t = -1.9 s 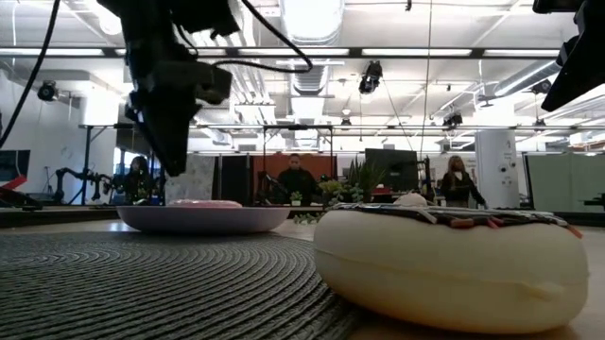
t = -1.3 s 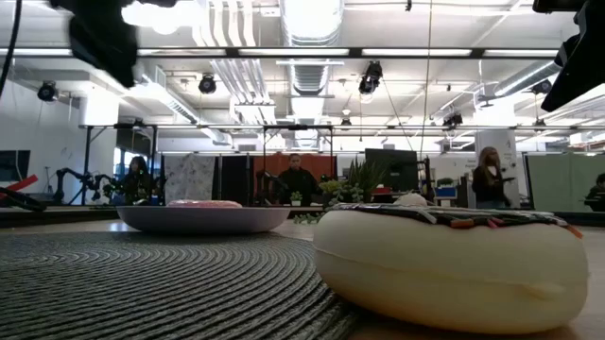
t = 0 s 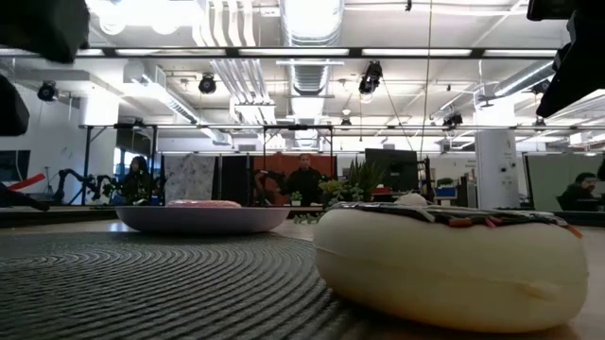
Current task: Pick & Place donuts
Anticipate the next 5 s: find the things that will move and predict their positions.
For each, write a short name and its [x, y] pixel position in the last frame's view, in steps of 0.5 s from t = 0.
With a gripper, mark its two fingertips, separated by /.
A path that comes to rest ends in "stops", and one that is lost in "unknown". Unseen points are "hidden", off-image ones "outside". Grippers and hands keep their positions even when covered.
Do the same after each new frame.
lavender frosted donut: hidden hidden hidden [194, 182] [194, 178] [200, 163] [199, 159] [198, 155] [201, 153] [205, 150] [197, 169]
robot's left gripper: outside outside [193, 145]/[193, 145] [198, 181]/[198, 181] [187, 168]/[198, 164] [185, 167]/[196, 163] [191, 164]/[202, 159] [193, 166]/[197, 164] [207, 166]/[212, 163] [200, 153]/[204, 149] [174, 171]/[186, 162]
robot's right gripper: [545, 105]/[541, 114] [545, 104]/[541, 114] [541, 105]/[538, 114] [533, 101]/[533, 112] [531, 101]/[530, 111] [533, 91]/[530, 105] [459, 48]/[462, 71] [317, 94]/[321, 103] [236, 111]/[239, 116] [220, 136]/[223, 140] [227, 142]/[231, 146]

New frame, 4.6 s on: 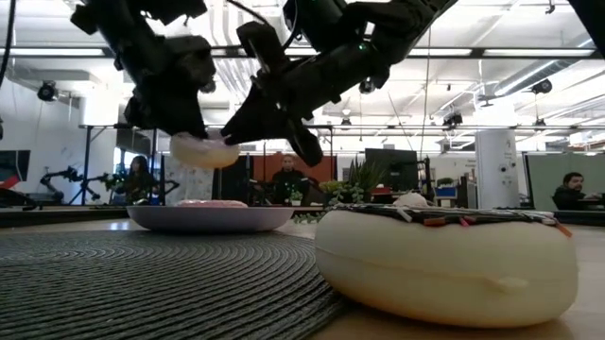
pink frosted donut: [211, 212] [211, 212] [211, 212] [211, 212] [211, 212] [211, 212] [211, 212] [209, 212] [206, 212] [203, 212] [196, 212]
lavender frosted donut: [205, 149] [195, 175] [187, 194] [187, 194] [187, 194] [187, 194] [187, 194] [186, 194] [181, 194] [180, 194] [175, 194]
chocolate donut with sprinkles: [446, 265] [446, 265] [446, 265] [446, 265] [446, 265] [447, 256] [378, 201] [264, 153] [237, 187] stops
robot's left gripper: [202, 144]/[206, 140] [176, 170]/[188, 159] [203, 101]/[207, 72] [201, 114]/[210, 79] [201, 106]/[211, 70] [201, 108]/[207, 74] [162, 113]/[163, 75] [140, 81]/[144, 41] [174, 91]/[185, 63] [202, 123]/[215, 110] [218, 168]/[227, 166]
robot's right gripper: [223, 137]/[226, 141] [228, 140]/[231, 145] [378, 112]/[375, 118] [491, 112]/[432, 143] [450, 163]/[398, 190] [415, 224]/[378, 242] [359, 167]/[358, 169] [257, 155]/[259, 157] [241, 187]/[249, 193] [249, 175]/[261, 179] [247, 170]/[260, 176]

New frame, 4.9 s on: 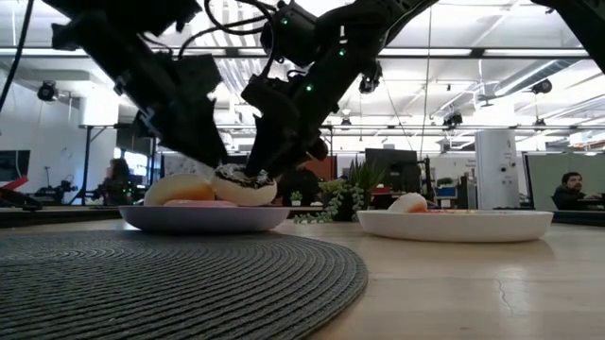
pink frosted donut: [200, 212] [177, 212] stops
lavender frosted donut: [179, 194] [161, 194] stops
chocolate donut with sprinkles: [244, 186] [233, 197] stops
purple plate: [204, 219] [187, 220] stops
robot's left gripper: [218, 159]/[228, 156] [221, 174]/[230, 172] [220, 51]/[223, 33] [230, 43]/[232, 23] [215, 27]/[209, 7] [177, 78]/[171, 61] [173, 107]/[171, 90] [166, 97]/[163, 79] [153, 55]/[147, 35] [154, 63]/[148, 44] [153, 64]/[148, 45]
robot's right gripper: [248, 174]/[260, 179] [263, 148]/[273, 154] [367, 78]/[368, 91] [448, 16]/[446, 45] [477, 21]/[465, 52] [500, 20]/[484, 52] [501, 54]/[489, 85] [501, 52]/[490, 84] [492, 55]/[483, 86] [480, 68]/[474, 96] [478, 74]/[473, 102]

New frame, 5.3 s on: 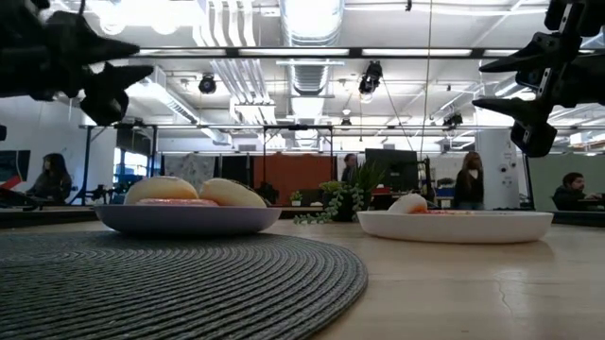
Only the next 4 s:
robot's left gripper: [149, 73]/[141, 58] [152, 91]/[144, 85] [154, 97]/[146, 89] stops
robot's right gripper: [478, 74]/[473, 102] [478, 74]/[473, 102] [478, 74]/[473, 102] [493, 58]/[479, 84] [534, 45]/[501, 61] [530, 48]/[499, 65] stops

